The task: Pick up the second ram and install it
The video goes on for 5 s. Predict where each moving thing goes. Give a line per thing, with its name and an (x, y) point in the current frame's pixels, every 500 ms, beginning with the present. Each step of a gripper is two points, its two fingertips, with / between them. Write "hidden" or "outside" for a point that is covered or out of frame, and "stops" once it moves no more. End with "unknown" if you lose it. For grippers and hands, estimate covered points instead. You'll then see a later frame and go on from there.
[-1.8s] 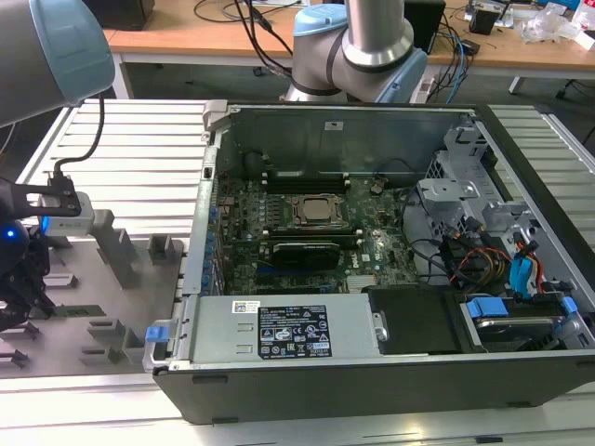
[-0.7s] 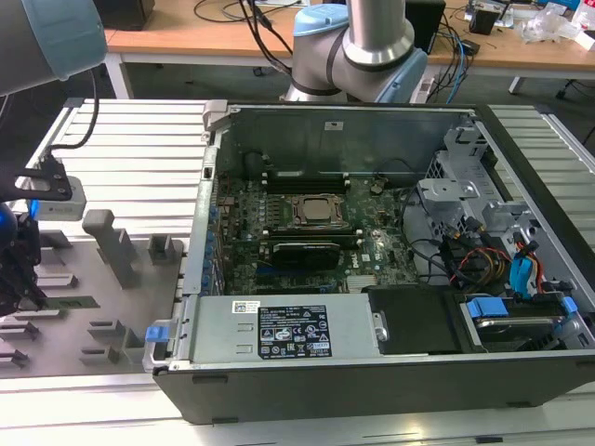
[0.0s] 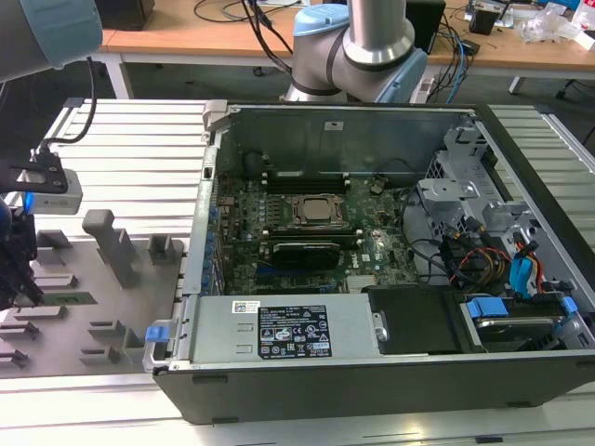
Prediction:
green RAM stick: (42, 299) (39, 295) (36, 291) (33, 286) (31, 281) (29, 278) (28, 274) (26, 269) (25, 265) (24, 261) (23, 258)
black robot gripper: (37, 302)/(40, 297) (33, 298)/(36, 293) (29, 294)/(32, 289) (24, 288)/(27, 284) (20, 284)/(23, 279) (16, 280)/(18, 276) (12, 276)/(15, 272) (8, 272)/(11, 268) (5, 268)/(8, 263) (2, 265)/(5, 260) outside

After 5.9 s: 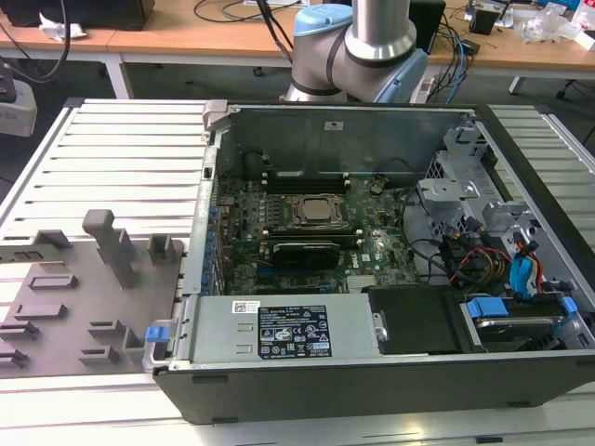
green RAM stick: (21, 253) (20, 250) (19, 247) (18, 244) (18, 240) (17, 231) (19, 216) (20, 203) (21, 189) (22, 176) (23, 162)

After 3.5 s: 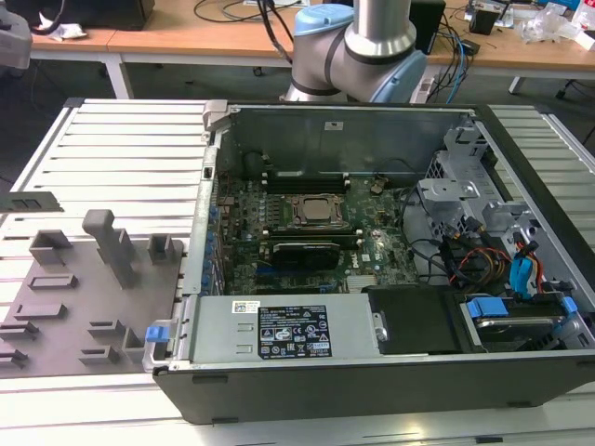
green RAM stick: (20, 203) (21, 189) (22, 176) (23, 162) (24, 153) (26, 149) (31, 146) (51, 145) (72, 145) (98, 144) (127, 143)
black robot gripper: outside outside outside outside outside outside outside outside (79, 148)/(84, 142) (97, 147)/(101, 141) (126, 146)/(129, 140)

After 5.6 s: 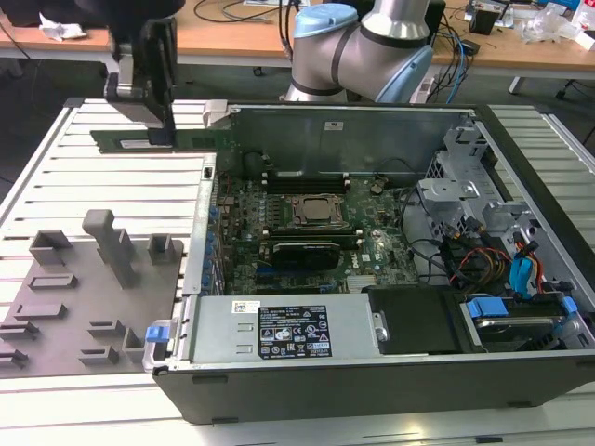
green RAM stick: (163, 141) (194, 139) (221, 136) (248, 133) (274, 128) (303, 125) (328, 122) (347, 120) (354, 119) (355, 123) (353, 132)
black robot gripper: (161, 144)/(164, 138) (192, 142)/(194, 136) (220, 139)/(221, 134) (247, 136)/(248, 130) (274, 131)/(275, 125) (303, 127)/(304, 122) (329, 124)/(329, 119) (349, 123)/(348, 118) (356, 122)/(355, 117) (357, 125)/(356, 121) (354, 135)/(353, 130)

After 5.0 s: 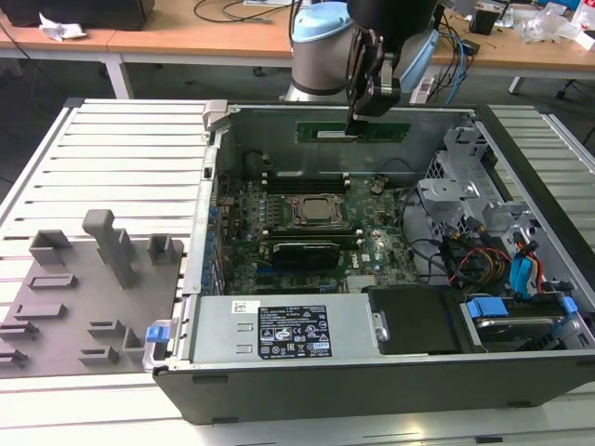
green RAM stick: (353, 132) (352, 139) (350, 146) (349, 152) (347, 157) (347, 161) (346, 164) (346, 168) stops
black robot gripper: (354, 135)/(353, 130) (352, 142)/(352, 138) (351, 149)/(350, 145) (350, 155)/(349, 150) (349, 160)/(348, 155) (348, 164)/(347, 159) (347, 167)/(346, 163) (347, 171)/(346, 166) stops

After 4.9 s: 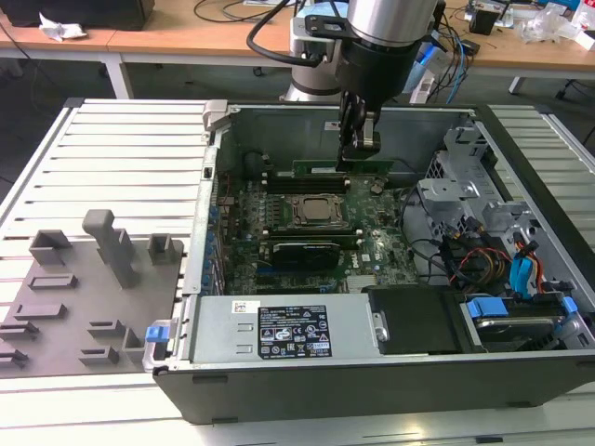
green RAM stick: (343, 168) (343, 170) (342, 172) (342, 173) (341, 176) (340, 181) (339, 184) (333, 189) (328, 192) stops
black robot gripper: (344, 171)/(343, 166) (343, 173)/(343, 168) (343, 174)/(342, 170) (343, 176)/(342, 171) (342, 179)/(341, 174) (341, 183)/(340, 179) (340, 187)/(339, 182) (334, 191)/(333, 187) (330, 195)/(329, 190) stops

